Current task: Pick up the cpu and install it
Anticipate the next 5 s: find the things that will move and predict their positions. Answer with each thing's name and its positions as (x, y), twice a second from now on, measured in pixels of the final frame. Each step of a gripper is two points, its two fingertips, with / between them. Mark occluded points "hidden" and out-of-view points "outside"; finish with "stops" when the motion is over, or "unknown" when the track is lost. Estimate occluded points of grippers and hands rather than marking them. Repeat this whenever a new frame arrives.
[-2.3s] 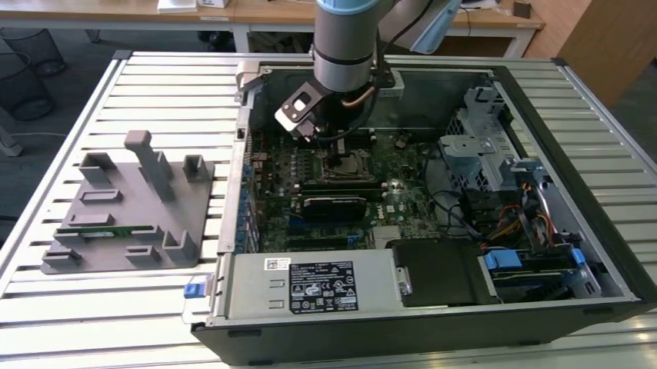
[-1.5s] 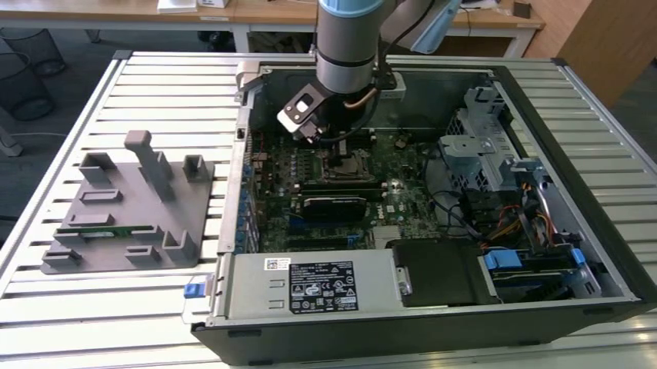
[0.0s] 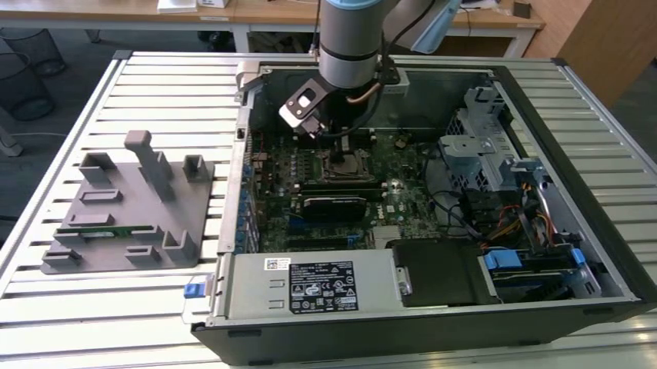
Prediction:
gripper: (337, 170)/(337, 169) (337, 167)/(337, 166) (340, 166)/(340, 166) (344, 166)/(344, 166) (347, 166)/(347, 166) (348, 166)/(348, 166) (349, 166)/(348, 166) (349, 163)/(349, 162) (350, 156)/(350, 156) (351, 147)/(351, 147) (351, 140)/(351, 139)

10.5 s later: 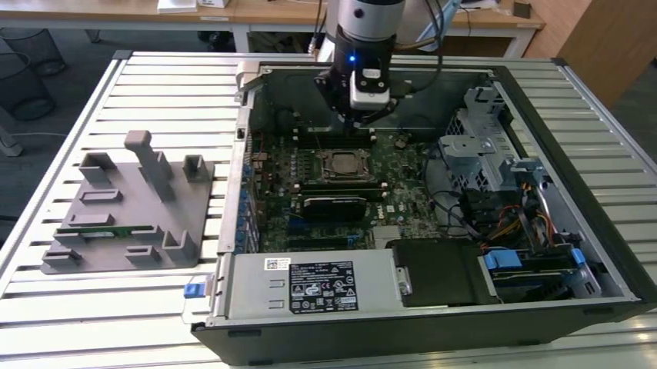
gripper: (349, 145)/(349, 145) (349, 146)/(348, 145) (349, 146)/(348, 146) (349, 147)/(348, 147) (349, 148)/(348, 148) (349, 148)/(348, 148) (348, 144)/(347, 144) (346, 146)/(346, 146) (340, 147)/(339, 147) (336, 148)/(335, 148) (323, 149)/(323, 149)

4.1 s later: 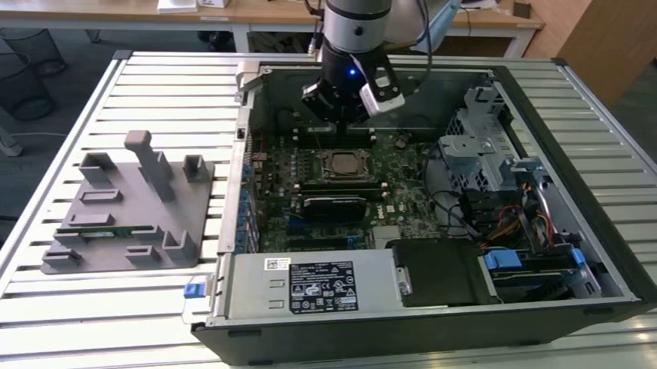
metal CPU socket lever: (318, 142) (318, 142) (318, 142) (318, 142) (318, 142) (318, 142) (322, 142) (328, 142) (335, 142) stops
gripper: (339, 147)/(339, 147) (333, 149)/(333, 149) (321, 150)/(320, 150) (310, 150)/(309, 150) (307, 147)/(307, 147) (306, 144)/(306, 144) (307, 143)/(307, 143) (314, 142)/(313, 142) (319, 143)/(319, 143) stops

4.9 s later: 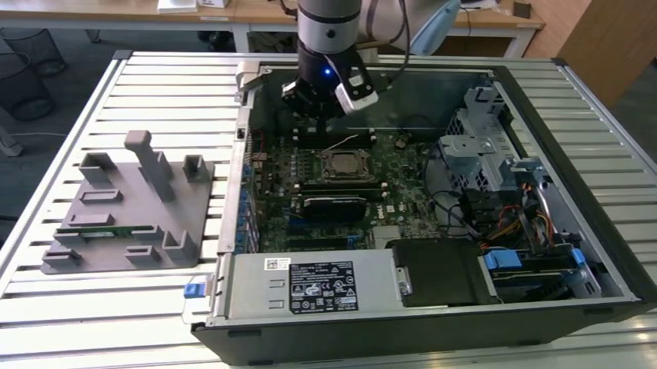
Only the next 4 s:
gripper: (320, 141)/(320, 141) (324, 142)/(324, 142) (326, 143)/(326, 143) (328, 144)/(328, 144) (333, 145)/(333, 145) (336, 145)/(336, 145) (338, 145)/(338, 145) stops

